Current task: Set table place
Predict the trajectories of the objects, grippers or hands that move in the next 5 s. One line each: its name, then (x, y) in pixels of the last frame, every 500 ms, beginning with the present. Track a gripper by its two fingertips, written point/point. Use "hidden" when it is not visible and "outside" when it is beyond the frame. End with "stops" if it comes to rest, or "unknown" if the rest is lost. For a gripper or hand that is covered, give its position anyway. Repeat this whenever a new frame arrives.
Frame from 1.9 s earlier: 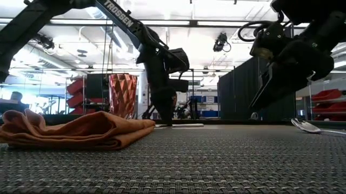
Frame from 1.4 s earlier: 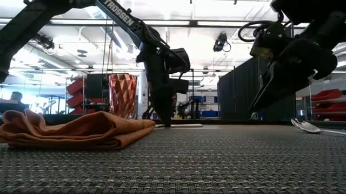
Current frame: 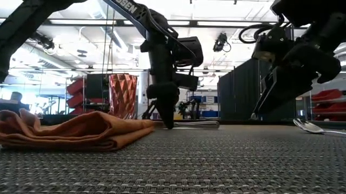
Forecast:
silver table knife: (181, 124) (192, 109) (200, 99) (207, 91) (215, 83) (221, 94) (244, 100) (271, 103) (297, 106) (307, 116) (313, 129)
silver spoon: (319, 129) (328, 129) (331, 129) (331, 129) (331, 129) (331, 129) (331, 129) (331, 129) (331, 129) (333, 128) (335, 128)
left gripper: (170, 128)/(169, 127) (182, 112)/(180, 111) (191, 102)/(189, 100) (198, 94)/(197, 93) (205, 87)/(204, 85) (204, 84)/(205, 81) (214, 95)/(215, 93) (227, 110)/(226, 107) (240, 124)/(238, 122) (247, 125)/(245, 123) (254, 122)/(251, 120)
right gripper: (257, 115)/(253, 113) (264, 90)/(260, 88) (262, 84)/(259, 81) (254, 89)/(251, 87) (246, 94)/(243, 92) (254, 104)/(251, 101) (280, 108)/(278, 104) (310, 110)/(308, 106) (340, 113)/(339, 107) outside outside

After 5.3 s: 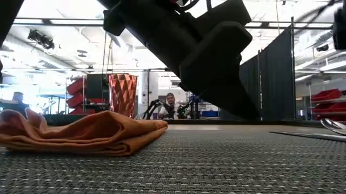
silver table knife: (316, 136) (316, 136) (316, 136) (317, 136) (323, 135) (326, 135) (325, 135) (327, 135) stops
left gripper: (257, 120)/(255, 118) (254, 137)/(252, 135) (254, 143)/(252, 140) (254, 143)/(252, 140) (254, 143)/(252, 140) (254, 143)/(252, 140) (254, 143)/(252, 140) (249, 134)/(248, 132) (186, 119)/(186, 117) (107, 104)/(109, 102) (75, 107)/(79, 105)
right gripper: outside (320, 116)/(313, 113) (301, 127)/(295, 125) (300, 131)/(294, 128) (316, 133)/(310, 131) (337, 124)/(329, 120) (345, 121)/(343, 117) (345, 112)/(345, 107) (333, 102)/(327, 100) (316, 93)/(304, 93) (310, 92)/(294, 94)

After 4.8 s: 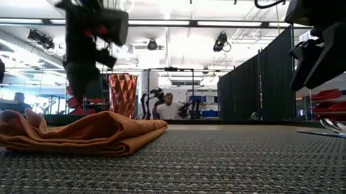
dark green plate: (70, 120) (70, 120) (70, 120) (68, 110) (61, 72) (151, 62) (235, 98) (256, 126) (254, 127) (254, 127) (247, 127)
left gripper: (78, 103)/(81, 101) (72, 113)/(77, 111) (71, 121)/(76, 117) (71, 109)/(75, 105) (61, 51)/(64, 46) (135, 42)/(138, 37) (219, 108)/(223, 102) (212, 104)/(220, 100) (114, 62)/(132, 61) (46, 88)/(64, 86) (21, 133)/(40, 131)
right gripper: (309, 88)/(294, 90) (310, 95)/(294, 97) (310, 94)/(293, 96) (314, 94)/(297, 97) (325, 97)/(306, 99) (342, 96)/(321, 100) outside outside outside outside (344, 142)/(342, 139)

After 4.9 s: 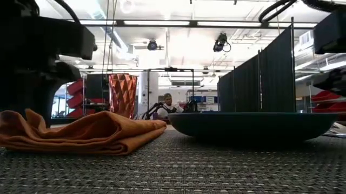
silver table knife: (327, 135) (316, 135) stops
dark green plate: (253, 127) (222, 126) stops
red faceted cup: (123, 99) (123, 99) (123, 99) (123, 99) (123, 99) (123, 99) (124, 98) (158, 81) (200, 83) (212, 91) (216, 94)
gray woven placemat: (181, 163) (174, 161) stops
folded orange napkin: (80, 135) (69, 133) (65, 133) stops
silver spoon: (335, 127) (319, 129) stops
left gripper: (23, 133)/(43, 131) (12, 133)/(26, 131) (16, 99)/(31, 96) (98, 60)/(101, 58) (122, 70)/(123, 67) (122, 82)/(123, 79) (125, 90)/(126, 87) (156, 70)/(157, 68) (198, 73)/(199, 70) (210, 82)/(211, 79) (215, 85)/(216, 82)
right gripper: (345, 141)/(345, 138) (335, 144)/(328, 142) (344, 123)/(335, 121) (327, 78)/(308, 85) (298, 93)/(282, 95) (302, 94)/(285, 98) (314, 94)/(295, 98) (341, 58)/(320, 64) (345, 50)/(338, 56) (345, 50)/(342, 54) (345, 50)/(342, 54)

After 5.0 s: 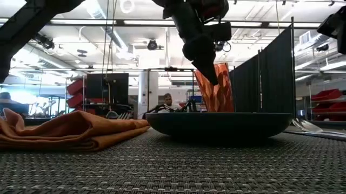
red faceted cup: (216, 94) (220, 95) (221, 96) (221, 96) (221, 96) (221, 96) (221, 96) (228, 95) (252, 92) (264, 92) (261, 95)
left gripper: (215, 85)/(216, 82) (218, 81)/(221, 79) (224, 65)/(225, 63) (194, 51)/(195, 48) (157, 43)/(158, 40) (122, 54)/(123, 51) (114, 61)/(116, 58) stops
right gripper: (345, 50)/(342, 54) (345, 50)/(341, 54) (345, 50)/(341, 54) (345, 47)/(334, 53) (308, 38)/(292, 49) (255, 40)/(256, 30) (239, 56)/(232, 56) (239, 72)/(234, 72) (256, 70)/(253, 68) (266, 65)/(262, 63) (265, 65)/(260, 65)

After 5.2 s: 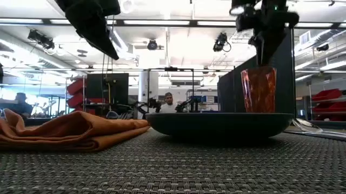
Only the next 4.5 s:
left gripper: (116, 60)/(118, 58) (109, 41)/(110, 39) (104, 57)/(106, 54) (101, 57)/(102, 54) (97, 57)/(99, 54) (94, 57)/(96, 54) (93, 56)/(95, 53) stops
right gripper: (264, 66)/(259, 65) (275, 30)/(263, 26) (267, 44)/(264, 39) (271, 50)/(268, 46) (275, 56)/(272, 52) (277, 61)/(275, 57) (276, 59)/(273, 56) (274, 58)/(271, 54) stops

